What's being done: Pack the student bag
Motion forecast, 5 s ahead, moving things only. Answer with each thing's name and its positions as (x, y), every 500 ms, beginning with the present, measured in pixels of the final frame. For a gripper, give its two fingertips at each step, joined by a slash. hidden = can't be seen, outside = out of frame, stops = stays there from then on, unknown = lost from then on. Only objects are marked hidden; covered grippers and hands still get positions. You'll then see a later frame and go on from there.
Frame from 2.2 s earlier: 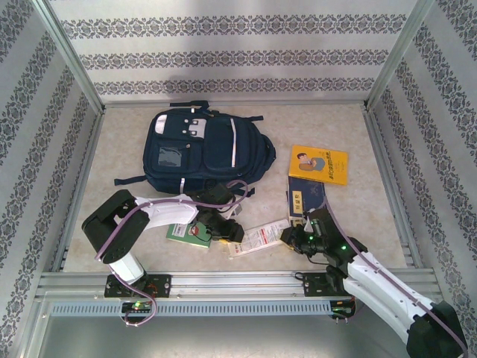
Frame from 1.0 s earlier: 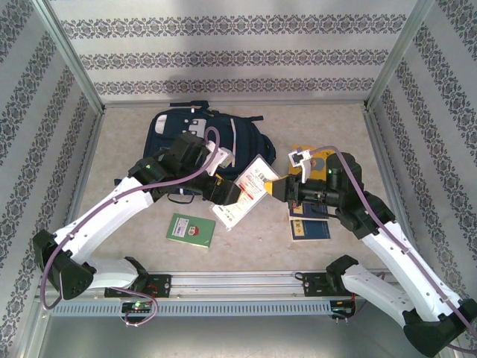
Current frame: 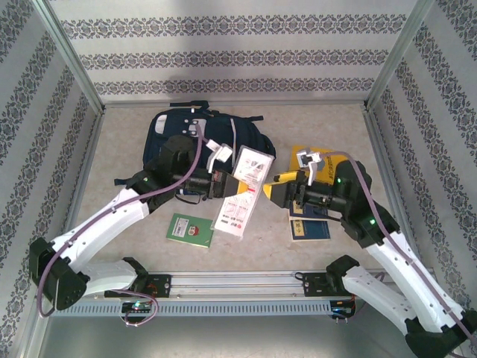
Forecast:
navy blue backpack: (205, 151) (205, 151) (205, 151) (205, 151) (205, 151) (205, 151) (205, 151) (209, 153) (212, 156) (215, 162) (212, 158)
white plastic stationery packet: (244, 192) (231, 160) (227, 152) (236, 155) (294, 158) (305, 177) (301, 185) (298, 186) (282, 181) (265, 177) hidden
robot's left gripper: (246, 187)/(246, 188) (226, 148)/(227, 148) (224, 147)/(225, 146) (225, 153)/(228, 147) (220, 133)/(235, 128) (233, 146)/(244, 144) (240, 148)/(245, 147) (241, 148)/(241, 148) (224, 139)/(225, 139) (226, 143)/(226, 144) (230, 140)/(230, 140)
robot's right gripper: (264, 187)/(273, 180) (262, 182)/(269, 186) (242, 170)/(247, 175) (245, 165)/(246, 166) (304, 171)/(305, 172) (311, 186)/(312, 187) (305, 193)/(306, 193) (305, 193)/(306, 194) (288, 187)/(289, 188) (272, 180)/(273, 180) (242, 167)/(243, 168)

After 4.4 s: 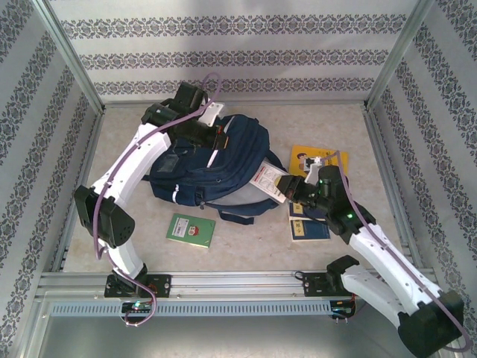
navy blue backpack: (215, 163) (212, 159) (209, 155) (210, 155) (211, 158) (210, 163) stops
small green notebook: (191, 230) (191, 230) (191, 230) (191, 230) (191, 230) (191, 230) (191, 230) (192, 231) (205, 234) (212, 236) (211, 236)
robot's left gripper: (225, 143)/(225, 143) (230, 141)/(230, 141) (219, 130)/(219, 130) (216, 126)/(217, 126) (217, 129)/(224, 126) (177, 167)/(195, 161) (163, 223)/(183, 212) (173, 226)/(190, 216) (190, 235)/(203, 228) (195, 239)/(206, 234) (195, 240)/(206, 235)
robot's right gripper: (276, 181)/(277, 182) (248, 171)/(249, 172) (215, 156)/(223, 165) (243, 151)/(258, 158) (248, 180)/(265, 180) (224, 217)/(242, 211) (218, 233)/(236, 226) (215, 235)/(231, 232) (217, 230)/(232, 231) (219, 228)/(232, 232) (222, 227)/(232, 233)

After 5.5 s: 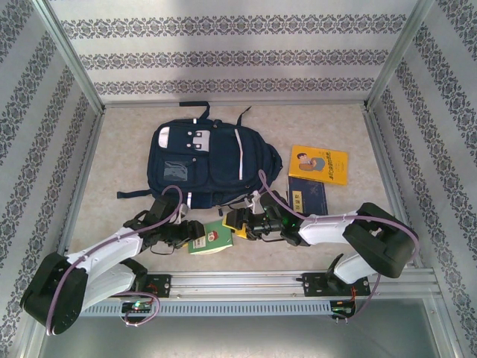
small green notebook: (209, 236) (213, 234) (217, 231) (221, 229) (221, 228) (222, 228) (223, 227) (269, 196) (312, 189) stops
robot's left gripper: (195, 240)/(206, 235) (197, 236)/(207, 232) (193, 233)/(206, 227) (191, 233)/(206, 226) (198, 235)/(209, 230) (200, 235)/(210, 230) (197, 229)/(210, 224) (205, 176)/(224, 173) (233, 149)/(247, 148) (241, 152)/(250, 151) (248, 156)/(249, 155)
robot's right gripper: (222, 223)/(231, 230) (215, 225)/(223, 231) (221, 228)/(223, 230) (226, 226)/(228, 227) (223, 226)/(227, 228) (220, 227)/(226, 230) (224, 223)/(227, 225) (274, 186)/(277, 188) (311, 185)/(314, 188) (309, 189)/(312, 191) (307, 189)/(310, 192)

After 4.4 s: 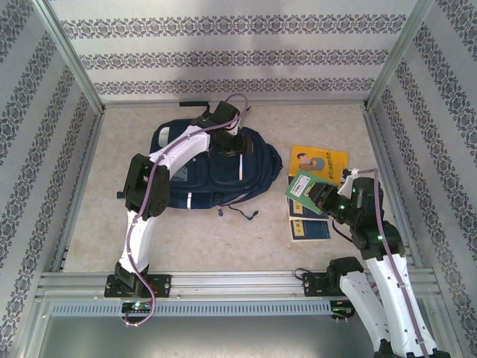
navy blue backpack: (210, 163) (213, 163) (215, 162) (220, 163) (230, 173) (247, 185) (240, 185) (208, 185) (187, 192) stops
white plastic stationery packet: hidden hidden hidden (217, 183) (223, 198) (240, 212) (238, 210) hidden hidden hidden hidden
small green notebook: (312, 192) (310, 192) (308, 192) (285, 183) (264, 178) hidden hidden hidden hidden hidden hidden
dark blue book with yellow label: (308, 197) (308, 197) (308, 197) (308, 197) (308, 197) hidden hidden (308, 197) (308, 197) (308, 197) (298, 193)
robot's left gripper: (239, 152)/(249, 151) (247, 156)/(249, 156) (239, 140)/(240, 140) (219, 136)/(219, 137) (226, 144)/(226, 144) (225, 148)/(225, 148) (225, 149)/(225, 149) (205, 152)/(205, 152) (209, 165)/(209, 165) (213, 154)/(231, 156) (256, 181)/(272, 178)
robot's right gripper: (310, 188)/(313, 190) (307, 190)/(310, 192) (306, 188)/(309, 190) (283, 179)/(286, 181) (261, 176)/(264, 177) (229, 184)/(234, 186) (221, 175)/(243, 179) (271, 169)/(292, 173) (304, 174)/(327, 186) (315, 182)/(335, 197) (301, 183)/(317, 192)

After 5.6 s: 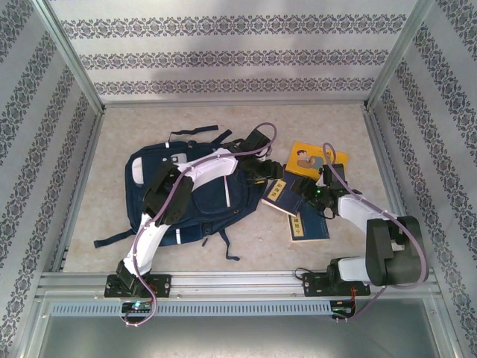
dark blue book with yellow label: (289, 190) (290, 185) (290, 183) (287, 181) (281, 175) (275, 170) (269, 163) (268, 160) (272, 162) (283, 173) (300, 189)
robot's left gripper: (266, 181)/(280, 178) (270, 183)/(277, 182) (266, 184)/(278, 183) (242, 170)/(259, 165) (260, 171)/(268, 164) (266, 160)/(266, 160) (254, 153)/(254, 152) (256, 153)/(256, 151) (255, 160)/(258, 157) (228, 160)/(245, 155) (220, 177)/(235, 172)
robot's right gripper: (294, 188)/(307, 198) (295, 183)/(301, 193) (293, 188)/(294, 190) (296, 186)/(297, 187) (284, 182)/(285, 183) (282, 178)/(283, 180) (273, 183)/(278, 187) (270, 173)/(275, 177) (272, 171)/(273, 172) (295, 181)/(296, 182) (301, 196)/(303, 197)

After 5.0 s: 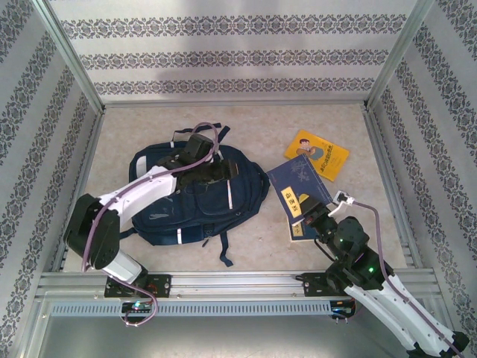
navy blue backpack: (196, 192) (196, 192) (197, 191) (199, 191) (206, 190) (215, 189) (222, 188) (225, 187) (231, 190) stops
dark blue book with yellow label: (300, 189) (298, 193) (298, 195) (300, 193) (289, 199) (275, 206) (266, 209) (278, 197) (271, 189) (255, 185) hidden
robot's left gripper: (220, 176)/(235, 172) (230, 179)/(241, 175) (234, 180)/(234, 180) (232, 168)/(232, 168) (227, 164)/(227, 164) (235, 154)/(236, 154) (232, 162)/(232, 162) (229, 157)/(229, 157) (230, 158)/(230, 158) (228, 155)/(228, 155) (229, 154)/(229, 154)
robot's right gripper: (301, 196)/(303, 197) (300, 199)/(301, 200) (300, 200)/(301, 201) (301, 200)/(303, 201) (296, 199)/(298, 199) (272, 213)/(274, 213) (252, 211)/(254, 211) (279, 197)/(281, 198) (270, 189)/(271, 190) (253, 187)/(254, 188) (233, 184)/(235, 185)

